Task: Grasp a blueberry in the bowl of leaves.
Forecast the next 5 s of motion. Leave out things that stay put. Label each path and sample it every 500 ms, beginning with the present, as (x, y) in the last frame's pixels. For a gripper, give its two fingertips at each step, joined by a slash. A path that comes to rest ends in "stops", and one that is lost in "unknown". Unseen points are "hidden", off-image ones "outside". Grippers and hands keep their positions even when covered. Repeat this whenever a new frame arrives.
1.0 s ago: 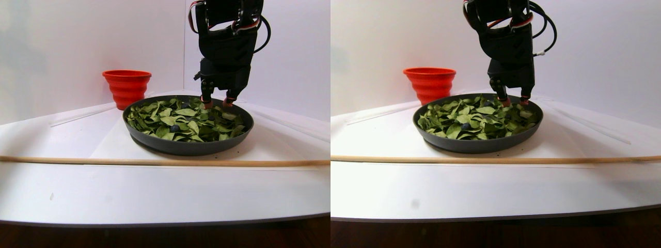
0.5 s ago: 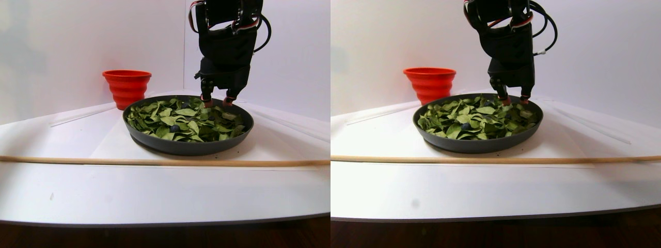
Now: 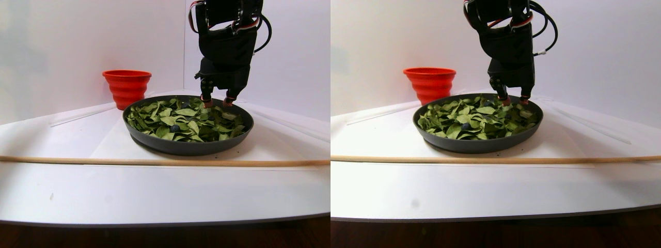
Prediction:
black robot gripper: (208, 109)/(225, 107) (207, 114)/(226, 113) (205, 115)/(224, 114) (204, 116)/(223, 115) (203, 116)/(223, 115) (202, 121)/(222, 121) stops

